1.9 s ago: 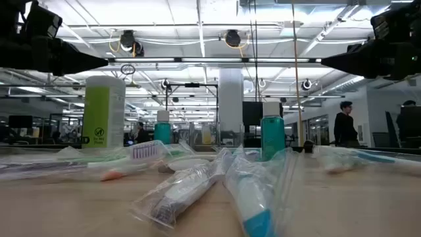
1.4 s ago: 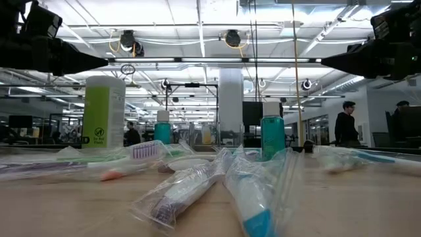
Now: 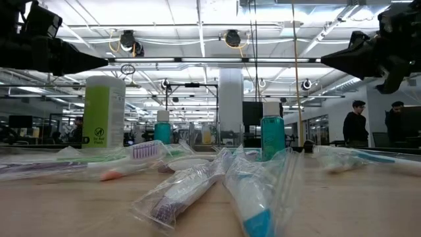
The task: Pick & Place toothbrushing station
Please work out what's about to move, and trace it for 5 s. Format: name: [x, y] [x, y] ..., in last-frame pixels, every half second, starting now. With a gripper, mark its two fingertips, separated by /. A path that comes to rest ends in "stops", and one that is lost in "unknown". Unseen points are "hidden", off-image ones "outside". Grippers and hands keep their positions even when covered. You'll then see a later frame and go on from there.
robot's left gripper: [108, 63]/[108, 63] [108, 61]/[108, 61] [105, 32]/[105, 32] [111, 45]/[111, 44] [116, 42]/[116, 41] [121, 43]/[121, 42] stops
robot's right gripper: [322, 75]/[322, 75] [323, 65]/[323, 65] [316, 20]/[316, 20] [300, 1]/[300, 1] [304, 39]/[304, 39] [332, 67]/[332, 67] [358, 104]/[358, 104] [357, 123]/[357, 124] [352, 126]/[352, 134] [347, 126]/[348, 135] [340, 136]/[341, 143]

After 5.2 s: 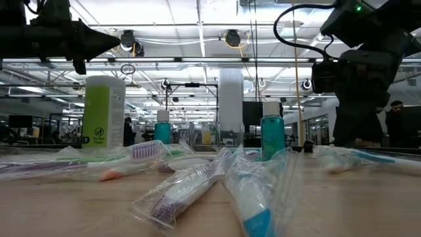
wrapped blue and white toothbrush: [374, 158] [374, 158] [372, 159] [368, 159] [352, 135] [320, 95] [289, 56] [266, 38] [252, 36] [234, 35] [225, 36]
robot's left gripper: [121, 41]/[121, 40] [121, 41]/[121, 40] [121, 41]/[121, 40] [121, 41]/[121, 40] [121, 41]/[121, 40] [121, 41]/[121, 40] [121, 41]/[121, 40] [129, 36]/[129, 34] [166, 45]/[166, 44] [196, 40]/[196, 39] [211, 44]/[212, 39]
robot's right gripper: [337, 136]/[338, 143] [335, 144]/[337, 151] [336, 154]/[337, 158] [334, 156]/[334, 156] [308, 124]/[308, 124] [284, 66]/[284, 66] [267, 26]/[267, 27] [259, 15]/[259, 15] [249, 14]/[249, 14] [231, 15]/[231, 16] [221, 16]/[221, 16]

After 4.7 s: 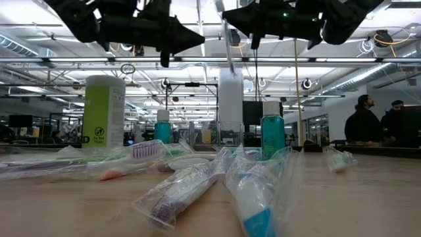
wrapped blue and white toothbrush: [226, 36] [225, 36] [224, 36] [224, 36] [224, 36] [224, 36] [224, 36] [223, 39] [219, 50] [207, 62] [199, 75]
robot's left gripper: [206, 41]/[206, 40] [211, 43]/[212, 35] [209, 40]/[212, 29] [209, 36]/[212, 26] [232, 43]/[236, 33] [233, 42]/[237, 32] [234, 38]/[235, 37] [234, 40]/[234, 40] [230, 53]/[230, 52] [214, 68]/[214, 68] [208, 79]/[208, 78]
robot's right gripper: [224, 15]/[224, 16] [221, 16]/[221, 16] [221, 16]/[221, 16] [222, 15]/[222, 15] [222, 15]/[222, 16] [221, 16]/[221, 16] [221, 16]/[221, 16] [221, 18]/[222, 21] [226, 25]/[228, 32] [234, 28]/[235, 36] [233, 25]/[234, 33]

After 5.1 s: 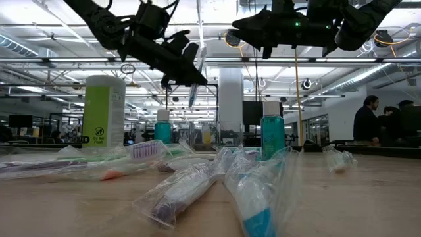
wrapped blue and white toothbrush: [198, 77] [189, 85] [182, 91] [181, 90] [181, 90] [180, 90] [178, 98] [175, 114] stops
robot's left gripper: [206, 81]/[207, 81] [199, 89]/[199, 89] [191, 95]/[192, 95] [192, 93]/[192, 92] [191, 94]/[192, 93] [190, 94]/[192, 93] [190, 94]/[192, 93] [185, 97]/[192, 94] [181, 90]/[188, 88] [177, 69]/[184, 66] [183, 63]/[188, 59]

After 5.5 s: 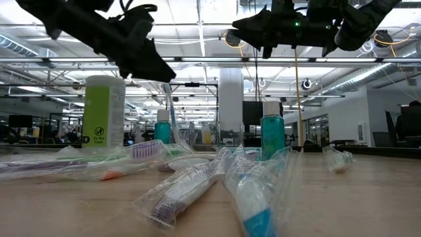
small teal mouthwash bottle: [162, 132] [162, 132] [162, 132] [163, 132] [165, 131] [166, 131] [174, 112] [187, 93] [193, 90] [199, 97] [202, 105]
robot's left gripper: [171, 80]/[175, 76] [162, 104]/[167, 103] [162, 109]/[168, 108] [166, 125]/[174, 125] [169, 127]/[177, 127] [173, 125]/[176, 125] [182, 102]/[186, 101] [193, 84]/[197, 82] [196, 84]/[200, 82] [201, 88]/[205, 86] [208, 98]/[212, 97]

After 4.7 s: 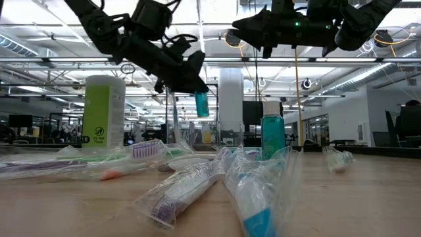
small teal mouthwash bottle: [201, 100] [203, 108] [201, 111] [200, 114] [200, 115] [200, 115] [201, 120] [202, 125] [201, 127] [201, 131] [201, 135]
robot's left gripper: [205, 92]/[209, 90] [206, 99]/[210, 98] [205, 102]/[209, 101] [204, 106]/[208, 105] [203, 107]/[207, 106] [203, 107]/[208, 106] [203, 107]/[208, 106] [205, 117]/[210, 116] stops

